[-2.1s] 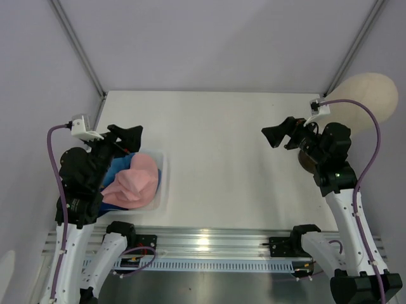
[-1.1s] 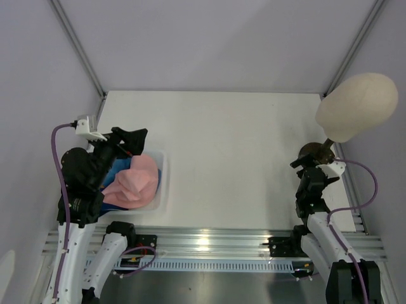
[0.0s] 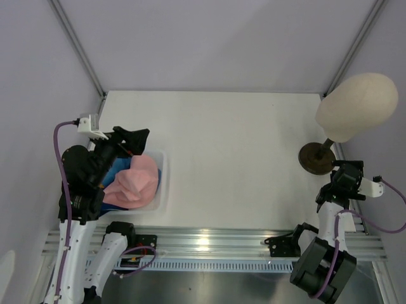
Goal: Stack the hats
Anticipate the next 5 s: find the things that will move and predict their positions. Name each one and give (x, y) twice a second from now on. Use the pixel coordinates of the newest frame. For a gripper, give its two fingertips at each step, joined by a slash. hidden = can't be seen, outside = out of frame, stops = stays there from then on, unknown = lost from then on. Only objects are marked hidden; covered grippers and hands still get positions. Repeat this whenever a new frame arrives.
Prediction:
mannequin head on stand: (349, 120) (349, 120) (349, 120) (341, 119) (322, 117) (295, 117) (261, 121) (223, 126) (207, 130) stops
robot's left gripper: (127, 130)/(147, 129) (129, 129)/(149, 128) (132, 129)/(150, 129) (135, 129)/(153, 130) (134, 129)/(152, 129) (133, 129)/(152, 129) (131, 129)/(150, 129) (130, 131)/(149, 129) (129, 132)/(148, 129) (125, 134)/(145, 129) (105, 162)/(127, 151)
robot's right gripper: (342, 161)/(344, 182) (338, 153)/(336, 172) (338, 137)/(336, 153) (330, 128)/(327, 143) (302, 117)/(303, 129) (273, 121)/(274, 133) (233, 130)/(238, 140) (200, 137)/(206, 147) (200, 140)/(209, 148) (257, 119)/(268, 130) (282, 102)/(301, 104)

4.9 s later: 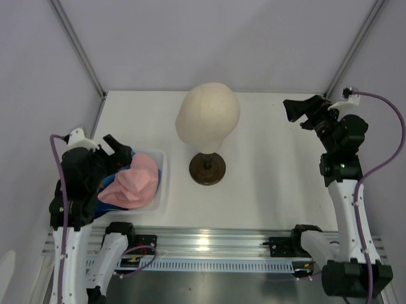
pink bucket hat: (129, 181) (129, 181) (132, 179) (128, 132) (165, 107) (199, 102) (206, 104) (205, 107) (203, 110) stops
robot's left gripper: (107, 158)/(128, 147) (124, 181)/(143, 169) (140, 172)/(140, 172) (118, 132)/(118, 132) (164, 79)/(164, 79) (208, 68)/(208, 68) (213, 70)/(213, 70) (213, 74)/(213, 74) (213, 78)/(213, 78) (214, 80)/(214, 80) (211, 82)/(215, 82)
robot's right gripper: (285, 101)/(302, 106) (253, 118)/(272, 111) (258, 121)/(278, 115) (263, 119)/(285, 112) (272, 107)/(296, 106) (270, 101)/(291, 99) (252, 89)/(263, 86) (241, 95)/(250, 95) (238, 106)/(245, 108) (239, 114)/(242, 117) (243, 112)/(243, 112)

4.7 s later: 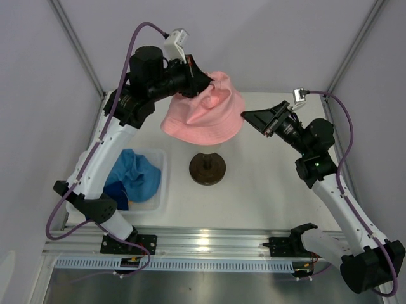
mannequin head on stand: (207, 130) (207, 130) (207, 130) (207, 130) (207, 129) (203, 129) (196, 130) (196, 128) stops
pink bucket hat: (205, 110) (207, 112) (208, 113) (209, 113) (206, 111) (201, 112) (195, 114) (192, 111) (193, 109) stops
robot's left gripper: (215, 82)/(215, 82) (189, 84)/(210, 85) (143, 120)/(157, 110) (169, 119)/(175, 111) (173, 113)/(173, 113) (167, 120)/(167, 120) (160, 129)/(160, 129) (171, 137)/(172, 136) (138, 126)/(152, 122) (145, 101)/(162, 93) (163, 103)/(167, 101)
robot's right gripper: (242, 112)/(243, 114) (244, 117)/(244, 117) (244, 124)/(244, 124) (244, 125)/(244, 125) (243, 125)/(243, 125) (243, 118)/(243, 118) (233, 117)/(233, 117) (222, 100)/(222, 100) (218, 96)/(218, 96) (218, 98)/(218, 98) (219, 101)/(219, 101)

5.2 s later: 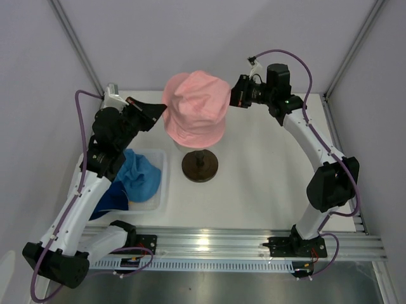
mannequin head on stand: (198, 126) (189, 121) stops
pink bucket hat: (196, 110) (187, 106) (183, 105) (182, 105) (182, 105) (182, 100) (184, 97) (186, 96) stops
robot's left gripper: (164, 105)/(164, 105) (158, 123)/(158, 123) (163, 125)/(163, 125) (163, 125)/(163, 125) (162, 126)/(162, 126) (160, 128)/(160, 128) (151, 116)/(151, 116) (152, 116)/(152, 115) (120, 101)/(129, 87) (147, 112)/(153, 97) (156, 104)/(156, 104)
robot's right gripper: (219, 102)/(219, 102) (229, 107)/(236, 113) (225, 105)/(229, 114) (214, 107)/(216, 115) (214, 107)/(214, 107) (218, 96)/(218, 96) (222, 103)/(222, 103) stops

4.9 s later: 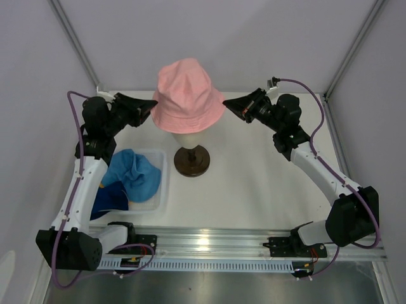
light blue bucket hat: (129, 175) (129, 175) (129, 175) (129, 175) (129, 175) (129, 175) (129, 175) (131, 165) (134, 155) (119, 173) (114, 174)
robot's left gripper: (156, 104)/(156, 102) (158, 113)/(158, 113) (156, 117)/(156, 117) (152, 125)/(156, 120) (98, 133)/(114, 118) (116, 174)/(133, 159) (131, 174)/(139, 166) (138, 167)/(138, 167) (121, 150)/(121, 150) (105, 159)/(105, 159) (100, 159)/(100, 159)
robot's right gripper: (224, 102)/(224, 102) (222, 107)/(222, 107) (222, 109)/(222, 109) (223, 110)/(225, 113) (269, 99)/(281, 108) (257, 142)/(271, 147) (257, 141)/(271, 146) (246, 150)/(259, 151) (236, 156)/(248, 149) (233, 163)/(242, 146) (232, 156)/(240, 139)

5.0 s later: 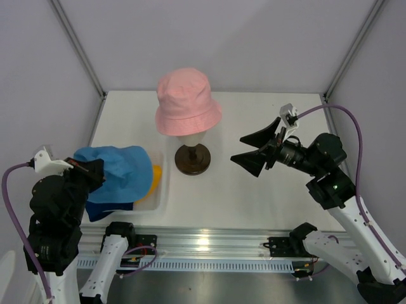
light blue bucket hat: (114, 174) (102, 167) (95, 147) (95, 137) (111, 131) (137, 110) (165, 85) (184, 83) (186, 87) stops
robot's left gripper: (100, 159)/(100, 159) (86, 153)/(86, 153) (77, 132)/(77, 132) (73, 117)/(73, 117) (92, 107)/(92, 107) (103, 78)/(103, 78) (140, 59)/(140, 59) (161, 53)/(161, 53) (130, 80)/(150, 69) (137, 113)/(142, 95) (153, 104)/(152, 90)
robot's right gripper: (231, 156)/(240, 139) (235, 123)/(249, 105) (201, 96)/(210, 78) (148, 134)/(156, 123) (137, 117)/(140, 114) (148, 77)/(148, 77) (186, 71)/(186, 71) (211, 73)/(211, 73) (216, 83)/(216, 83) (219, 88)/(219, 88) (218, 88)/(218, 88)

